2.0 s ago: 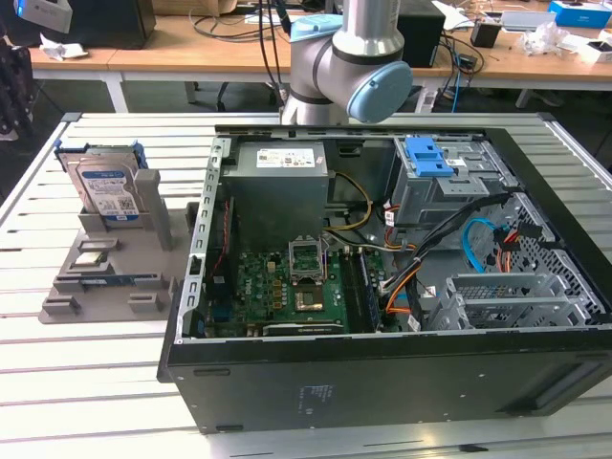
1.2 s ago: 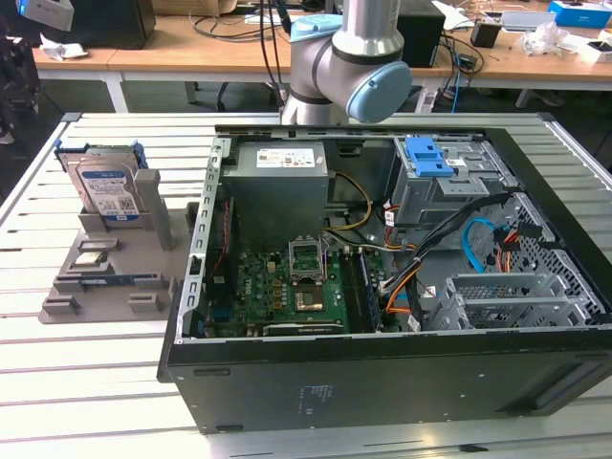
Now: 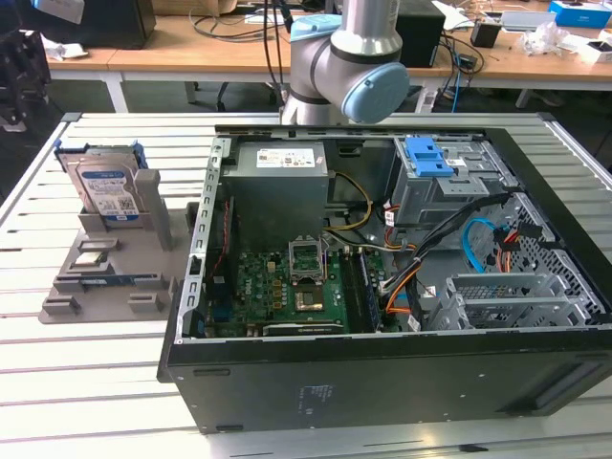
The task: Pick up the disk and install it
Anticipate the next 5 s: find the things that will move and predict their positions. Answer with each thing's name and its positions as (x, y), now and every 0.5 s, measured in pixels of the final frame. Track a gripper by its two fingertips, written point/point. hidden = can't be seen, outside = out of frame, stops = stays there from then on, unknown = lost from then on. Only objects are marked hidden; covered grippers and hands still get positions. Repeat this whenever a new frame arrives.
gripper: (49, 128)/(36, 147) (50, 128)/(37, 146) (54, 126)/(42, 144) (59, 125)/(46, 143) (64, 127)/(52, 145) (72, 129)/(60, 147) (81, 133)/(70, 150) (87, 139)/(76, 156) (90, 146)/(80, 163) (94, 151)/(84, 168) (98, 156)/(88, 172)

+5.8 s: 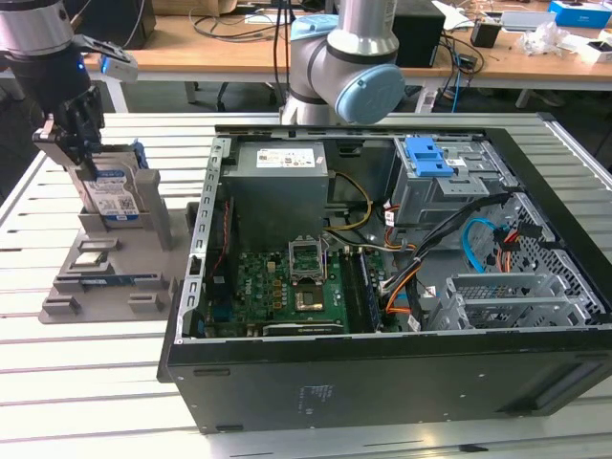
hard disk in blue caddy: (109, 185) (109, 185) (109, 185) (109, 185) (109, 185) (109, 185) (109, 185) (108, 182) (107, 178) (105, 173) (103, 167)
gripper: (101, 163)/(91, 180) (101, 165)/(91, 182) (100, 166)/(90, 183) (99, 168)/(92, 182) (99, 169)/(92, 181) (99, 169)/(92, 181) (99, 169)/(92, 181) (98, 168)/(92, 179) (97, 162)/(90, 174) (95, 158)/(88, 170) (93, 151)/(85, 162)

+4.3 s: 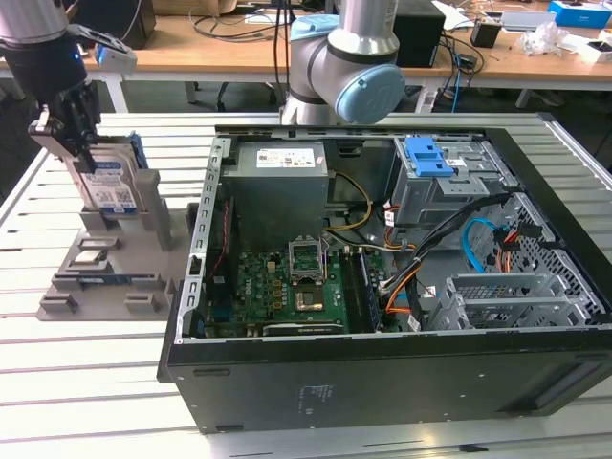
hard disk in blue caddy: (106, 176) (104, 169) (102, 163) (100, 157) (98, 150) (96, 138) (93, 126) (91, 119) (88, 108) (84, 98) (81, 88)
gripper: (96, 160)/(89, 172) (94, 154)/(87, 166) (91, 146)/(84, 157) (88, 137)/(81, 148) (85, 128)/(78, 139) (81, 115)/(73, 126) (78, 106)/(69, 117) (74, 98)/(66, 108) (71, 87)/(62, 98) (67, 77)/(58, 87) (64, 68)/(54, 78)

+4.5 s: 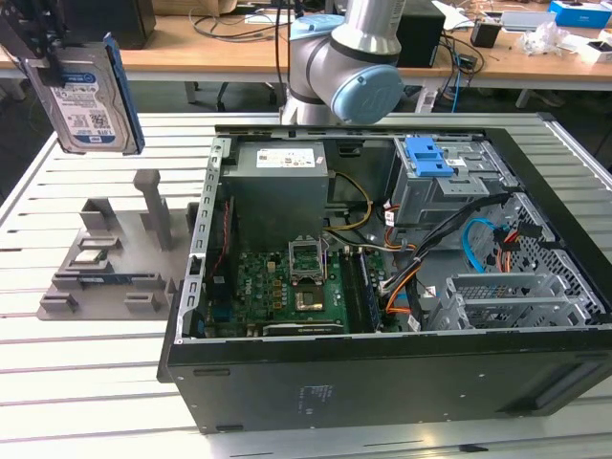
hard disk in blue caddy: (84, 98) (81, 88) (78, 79) (75, 68) (72, 56) (69, 44) (66, 33) (62, 20) (56, 6) (54, 1) hidden
gripper: (67, 77)/(58, 87) (64, 68)/(54, 78) (60, 58)/(50, 68) (56, 46)/(46, 56) (50, 31)/(40, 40) (46, 20)/(35, 29) (42, 7)/(30, 15) outside outside outside outside

